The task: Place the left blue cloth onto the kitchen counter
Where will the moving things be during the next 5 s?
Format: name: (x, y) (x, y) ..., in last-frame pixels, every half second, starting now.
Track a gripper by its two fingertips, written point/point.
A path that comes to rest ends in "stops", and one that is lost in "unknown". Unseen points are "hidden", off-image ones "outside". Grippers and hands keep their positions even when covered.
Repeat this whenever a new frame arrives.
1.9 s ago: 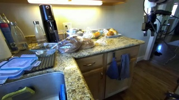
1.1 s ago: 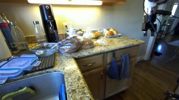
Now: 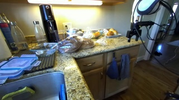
gripper: (136, 41)/(129, 42) (135, 42)/(128, 43) (129, 46)/(122, 47) (128, 51)/(121, 52) (127, 52)/(121, 53) (128, 54)/(122, 56) (128, 57)/(121, 59) (127, 58)/(120, 60) (126, 60)/(119, 62) (126, 60)/(119, 62) (123, 62)/(117, 64)

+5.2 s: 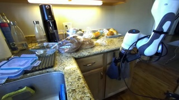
dark blue pot holder cloth: (113, 70) (113, 70) (113, 70) (113, 70) (113, 70) (113, 70) (111, 70) (112, 70) (113, 69) (115, 68) (117, 66)
gripper: (123, 63)/(116, 65) (122, 64)/(115, 67) (122, 64)/(115, 68) (121, 64)/(115, 67) (121, 64)/(115, 67) (119, 64)/(115, 65) (114, 65)/(114, 65) (114, 64)/(113, 64) (117, 63)/(116, 64) (119, 61)/(119, 61) (120, 58)/(120, 58)

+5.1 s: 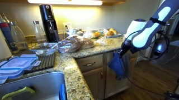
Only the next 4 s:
dark blue pot holder cloth: (117, 65) (119, 60) (121, 54) (121, 48) (121, 42) (121, 40) (121, 40) (119, 41) (119, 42)
gripper: (120, 57)/(120, 58) (122, 53)/(121, 53) (123, 47)/(123, 47) (124, 39)/(123, 39) (123, 34)/(123, 34) (125, 33)/(124, 33) (123, 33)/(122, 33) (119, 34)/(119, 34) (117, 34)/(114, 35)

